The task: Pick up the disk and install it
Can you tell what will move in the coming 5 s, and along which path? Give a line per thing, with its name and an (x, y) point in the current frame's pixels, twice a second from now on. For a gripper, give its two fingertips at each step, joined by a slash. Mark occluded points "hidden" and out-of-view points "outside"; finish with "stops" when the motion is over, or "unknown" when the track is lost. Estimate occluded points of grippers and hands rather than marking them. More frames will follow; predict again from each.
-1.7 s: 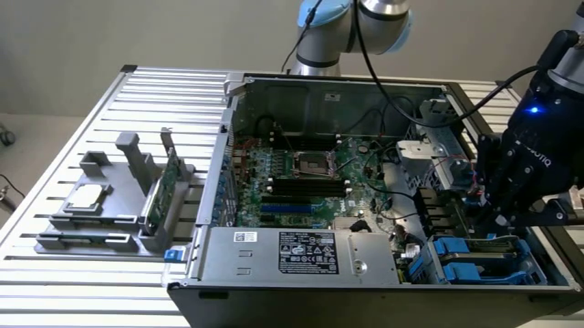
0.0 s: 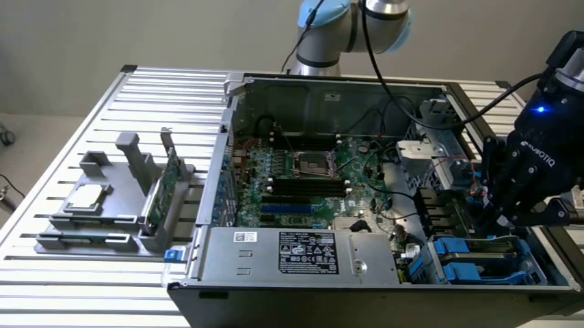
black disk drive: (473, 220) (474, 220) (475, 220) (478, 220) (479, 220) (481, 220) (483, 221) (484, 223) (486, 225) stops
gripper: (486, 233)/(483, 229) (487, 233)/(484, 229) (487, 233)/(485, 229) (490, 233)/(488, 229) (490, 233)/(487, 229) (489, 234)/(486, 229) (495, 235)/(492, 230) (498, 238)/(495, 234) stops

